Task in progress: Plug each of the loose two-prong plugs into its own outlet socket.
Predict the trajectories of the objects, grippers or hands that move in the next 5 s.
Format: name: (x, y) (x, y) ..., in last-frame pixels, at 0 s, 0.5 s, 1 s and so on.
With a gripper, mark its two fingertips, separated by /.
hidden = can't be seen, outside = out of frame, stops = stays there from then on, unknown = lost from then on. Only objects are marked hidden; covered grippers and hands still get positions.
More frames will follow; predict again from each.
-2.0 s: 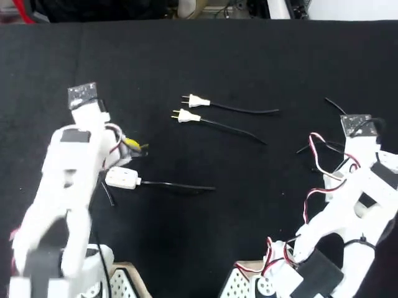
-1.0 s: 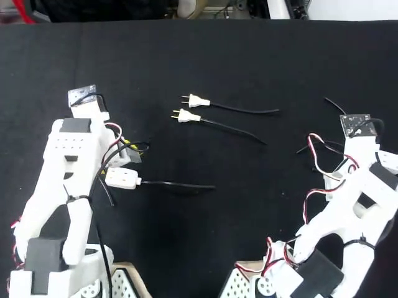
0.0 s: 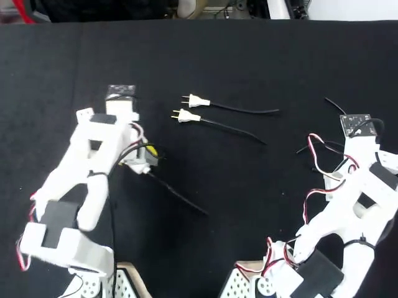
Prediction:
white outlet socket with black cord: (136, 163) (141, 159) (147, 155) (170, 188) (180, 197) stops
left gripper: (155, 156)/(122, 165) (157, 156)/(131, 159) (159, 156)/(141, 153) (176, 196)/(165, 182) (178, 215)/(167, 190) (161, 168)/(126, 155) (116, 175)/(86, 171) (91, 180)/(63, 181) stops
right gripper: (336, 179)/(349, 180) (336, 179)/(349, 180) (336, 179)/(349, 180) (336, 179)/(349, 180) (336, 179)/(349, 180) (323, 172)/(338, 174) (255, 136)/(271, 140) (205, 114)/(221, 121) (188, 112)/(202, 122) (185, 111)/(196, 122) (184, 110)/(192, 120)

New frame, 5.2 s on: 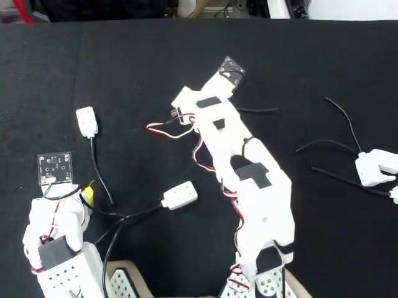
white two-prong plug with black cord: (186, 114) (185, 117) (189, 128) (185, 126) (165, 138) (164, 141) (162, 149) (179, 153) (200, 159) hidden hidden
left gripper: (92, 182)/(65, 182) (93, 183)/(66, 182) (101, 183)/(74, 181) (126, 173)/(95, 168) (156, 152)/(122, 147) (163, 157)/(132, 147) (159, 154)/(128, 145) (144, 156)/(112, 150) (112, 162)/(80, 161) (88, 168)/(59, 172) (88, 168)/(60, 172)
right gripper: (184, 110)/(190, 119) (183, 114)/(189, 121) (185, 126)/(194, 130) (181, 126)/(190, 129) (160, 140)/(169, 139) (159, 143)/(168, 141) (157, 154)/(167, 148) (174, 158)/(183, 152) (196, 170)/(204, 165) (194, 189)/(202, 184) (209, 190)/(217, 186)

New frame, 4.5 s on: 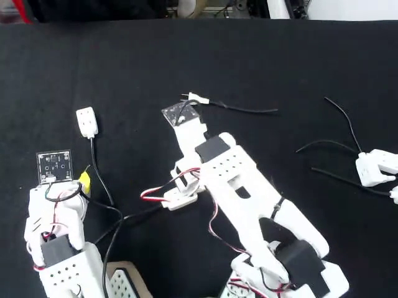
white two-prong plug with black cord: hidden hidden hidden (238, 196) (236, 193) (231, 178) (198, 139) (161, 148) (166, 146) (167, 155) (171, 161)
left gripper: (88, 168)/(59, 172) (88, 168)/(60, 172) (89, 168)/(60, 172) (89, 168)/(61, 172) (89, 168)/(61, 172) (97, 169)/(68, 170) (133, 168)/(103, 162) (157, 160)/(125, 152) (165, 168)/(136, 155) (164, 164)/(133, 151) (158, 152)/(123, 145)
right gripper: (194, 189)/(202, 184) (209, 190)/(217, 186) (223, 191)/(232, 189) (234, 194)/(243, 192) (232, 192)/(241, 190) (227, 178)/(236, 176) (193, 142)/(203, 140) (154, 150)/(166, 148) (158, 147)/(171, 145) (160, 155)/(171, 152) (164, 161)/(173, 156)

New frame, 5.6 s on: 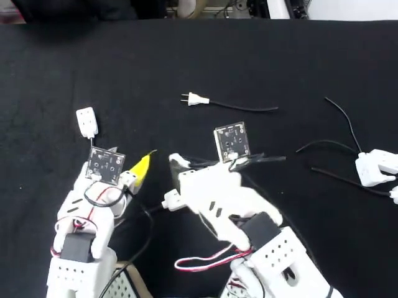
white outlet socket with black cord: (180, 197) (180, 197) (180, 196) (179, 193) (183, 190) (183, 190) (183, 190) (182, 192) (186, 190) (198, 184) (210, 179)
white two-prong plug with black cord: (179, 161) (200, 182) (198, 192) (197, 188) (201, 176) (198, 181) (199, 176) (198, 179) (202, 179) (214, 173) (225, 168)
left gripper: (152, 153)/(117, 148) (113, 163)/(78, 163) (97, 173)/(67, 175) (100, 178)/(72, 178) stops
right gripper: (172, 162)/(182, 156) (193, 183)/(203, 178) (191, 194)/(201, 188) (193, 192)/(201, 185) (197, 180)/(205, 173) (194, 184)/(202, 178) (195, 179)/(203, 173) (194, 183)/(202, 176) (198, 182)/(206, 176) (210, 176)/(218, 170) (222, 171)/(230, 165)

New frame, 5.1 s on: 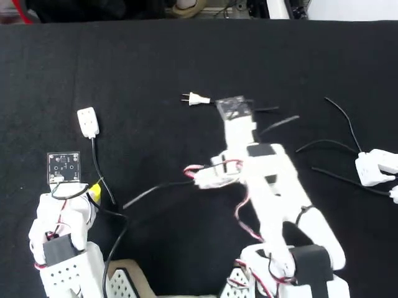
white outlet socket with black cord: (212, 178) (273, 174) (330, 166) (359, 152) (366, 145) (374, 138) (375, 138) (377, 135) stops
white two-prong plug with black cord: (228, 166) (287, 164) (327, 165) hidden hidden hidden hidden (386, 125) stops
right gripper: (224, 169)/(232, 164) (282, 166)/(291, 162) (340, 157)/(349, 156) (367, 142)/(377, 142) (373, 135)/(382, 136) (379, 128)/(388, 129) (377, 127)/(391, 129) (379, 124)/(396, 127) (319, 122)/(335, 125) (259, 119)/(274, 123) (199, 117)/(214, 122)

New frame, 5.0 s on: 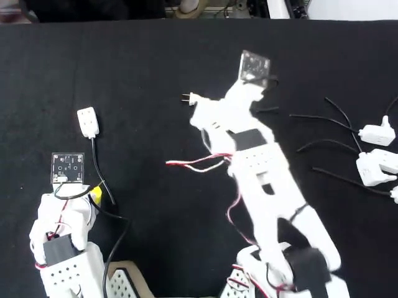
right gripper: (199, 117)/(214, 122) (194, 111)/(207, 121) (192, 104)/(203, 116) (191, 104)/(201, 116) (194, 106)/(206, 114) (210, 117)/(221, 115) (218, 125)/(227, 117) (217, 125)/(226, 116) (224, 129)/(232, 120) (237, 132)/(244, 125) (250, 134)/(257, 127)

